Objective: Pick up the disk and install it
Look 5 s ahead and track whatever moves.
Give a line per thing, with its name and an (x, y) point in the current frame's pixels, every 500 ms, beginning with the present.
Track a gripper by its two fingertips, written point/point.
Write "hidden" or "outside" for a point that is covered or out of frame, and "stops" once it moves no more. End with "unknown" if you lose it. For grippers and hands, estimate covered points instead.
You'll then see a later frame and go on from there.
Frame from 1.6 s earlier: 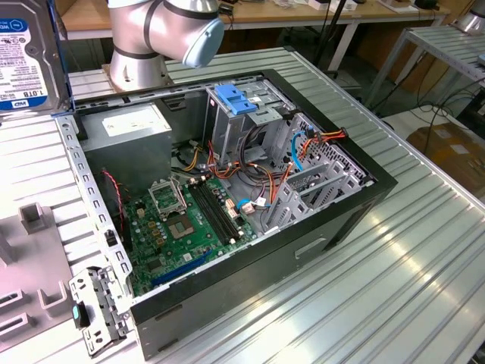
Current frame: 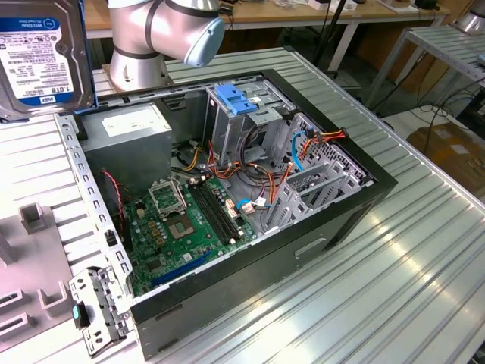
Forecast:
hard disk in blue caddy: (40, 54) (53, 53) (66, 52) (79, 50) (92, 50) (104, 50) (115, 51) (124, 52) (133, 52) (146, 51) (153, 51)
gripper: outside (0, 25)/(5, 39) (18, 24)/(23, 37) (34, 23)/(39, 36) (55, 21)/(62, 34) (68, 22)/(75, 35) (79, 24)/(86, 36) (88, 25)/(96, 37) (98, 26)/(106, 38) (114, 25)/(123, 37) (123, 25)/(132, 37)

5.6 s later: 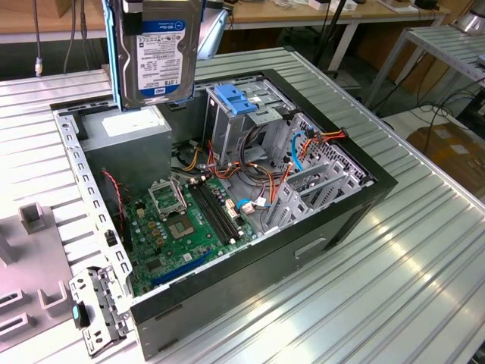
hard disk in blue caddy: (157, 50) (157, 50) (158, 51) (159, 52) (160, 53) (161, 55) (161, 55) (161, 55) (163, 58) (165, 60) (166, 61)
gripper: (125, 25)/(134, 37) (126, 25)/(134, 37) (126, 25)/(135, 37) (128, 27)/(136, 40) (129, 29)/(138, 42) (130, 30)/(138, 42) (130, 30)/(139, 43) (130, 31)/(139, 43) (131, 32)/(140, 45) (133, 34)/(142, 47) (134, 35)/(143, 48)

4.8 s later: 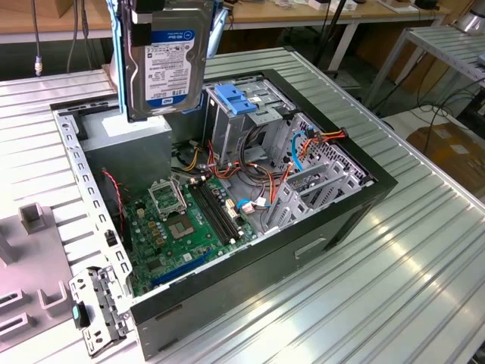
hard disk in blue caddy: (165, 61) (166, 61) (167, 62) (168, 64) (172, 70) (177, 75) (181, 81) (186, 87) (191, 91) (197, 91) (205, 91)
gripper: (133, 35)/(142, 48) (134, 36)/(143, 49) (135, 37)/(144, 50) (136, 38)/(145, 51) (139, 43)/(149, 56) (144, 49)/(154, 63) (149, 56)/(160, 70) (155, 64)/(166, 79) (159, 66)/(171, 81) (166, 67)/(178, 82) (175, 66)/(187, 81)

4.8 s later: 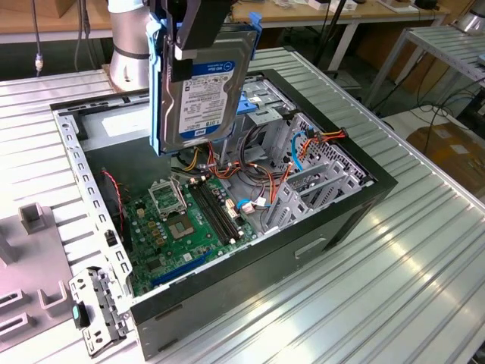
hard disk in blue caddy: (202, 92) (209, 90) (217, 88) (224, 87) (228, 87) (230, 88) (230, 89) (231, 90) (232, 91) (236, 95) (239, 100)
gripper: (171, 66)/(183, 81) (179, 65)/(191, 80) (188, 64)/(200, 78) (197, 63)/(209, 77) (201, 62)/(214, 77) (204, 64)/(217, 79) (205, 65)/(218, 80) (206, 66)/(218, 81) (206, 66)/(219, 81) stops

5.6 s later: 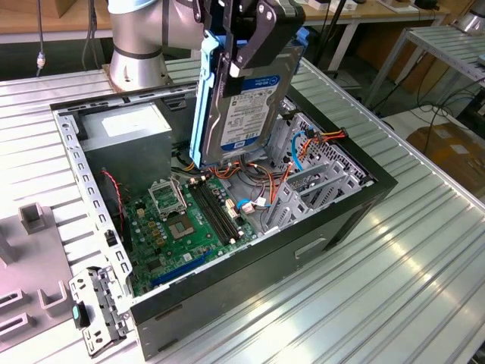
hard disk in blue caddy: (244, 105) (252, 113) (261, 113) (271, 110) (279, 110) (286, 110) (294, 110) (302, 111) (310, 113) (318, 116) (326, 118)
gripper: (217, 79)/(231, 94) (228, 90)/(242, 106) (239, 88)/(254, 104) (252, 85)/(267, 101) (263, 83)/(278, 98) (271, 81)/(286, 96) (273, 81)/(288, 96) (284, 85)/(299, 99) (296, 92)/(311, 106) (303, 94)/(318, 108) (313, 96)/(328, 109)

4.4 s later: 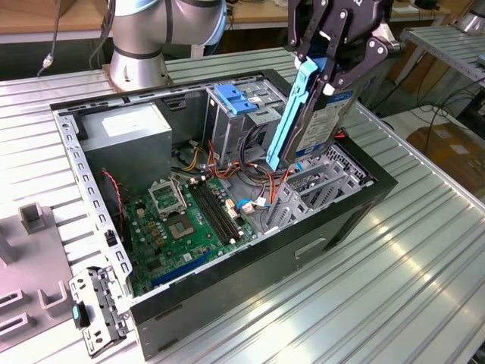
hard disk in blue caddy: (317, 115) (324, 117) (329, 123) (332, 130) (332, 132) (331, 135) (331, 136) (331, 137) (330, 139) (330, 141) (329, 144)
gripper: (303, 93)/(318, 108) (313, 95)/(327, 109) (319, 103)/(333, 116) (322, 109)/(337, 123) (323, 112)/(338, 125) (323, 116)/(337, 130) (322, 118)/(336, 132) (322, 119)/(336, 132) (322, 120)/(336, 133) (321, 121)/(335, 135) (320, 124)/(334, 137)

